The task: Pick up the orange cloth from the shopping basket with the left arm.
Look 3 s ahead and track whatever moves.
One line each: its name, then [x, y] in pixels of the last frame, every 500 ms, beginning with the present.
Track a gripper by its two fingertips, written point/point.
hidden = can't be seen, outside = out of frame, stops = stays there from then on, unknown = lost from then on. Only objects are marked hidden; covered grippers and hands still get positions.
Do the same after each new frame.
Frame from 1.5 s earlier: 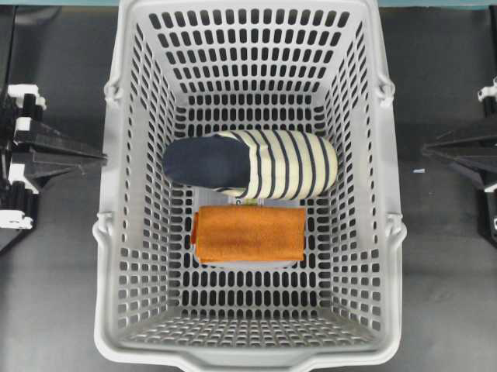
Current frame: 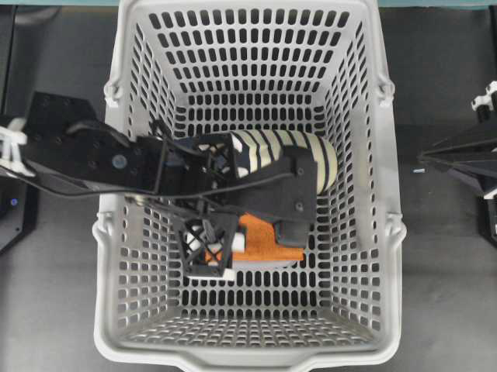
orange cloth: [248, 234] [248, 234] [248, 234] [248, 233] [254, 210] [257, 195] [256, 195]
left gripper: [226, 186]/[217, 250] [231, 200]/[224, 264] [232, 204]/[225, 265] [229, 215]/[225, 247] [224, 193]/[221, 213] [222, 176]/[219, 192] [222, 176]/[219, 192]

